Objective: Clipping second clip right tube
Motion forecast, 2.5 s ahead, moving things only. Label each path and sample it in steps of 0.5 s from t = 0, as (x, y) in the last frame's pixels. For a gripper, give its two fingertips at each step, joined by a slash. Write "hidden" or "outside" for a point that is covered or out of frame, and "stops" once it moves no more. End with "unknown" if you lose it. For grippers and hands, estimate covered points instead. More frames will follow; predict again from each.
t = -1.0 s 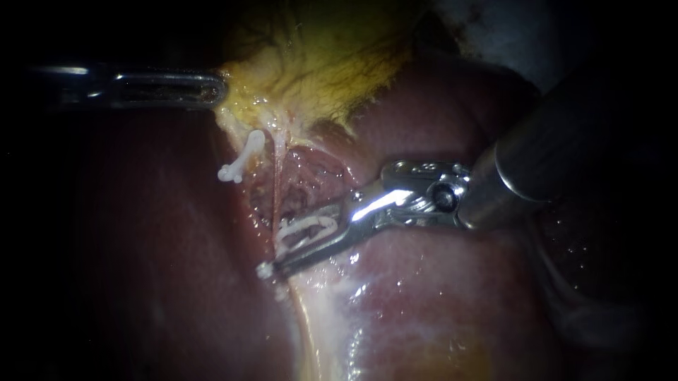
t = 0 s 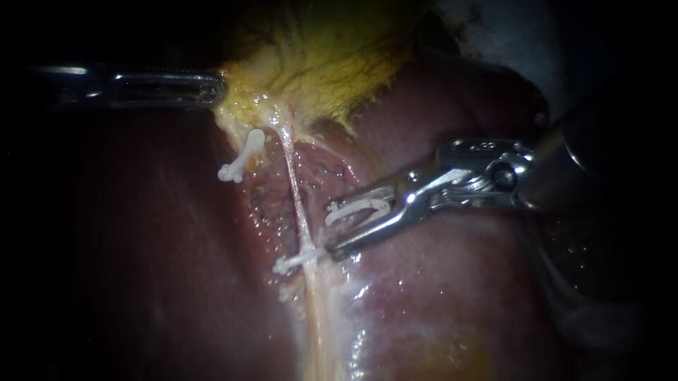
white surgical clip: (356, 217) (326, 221) (307, 246) (289, 244) (284, 242) (283, 240)
right gripper: (327, 251)/(329, 206) (300, 255)/(302, 213) (285, 280)/(274, 239) (266, 274)/(254, 240) (258, 263)/(250, 243) (255, 258)/(250, 244)

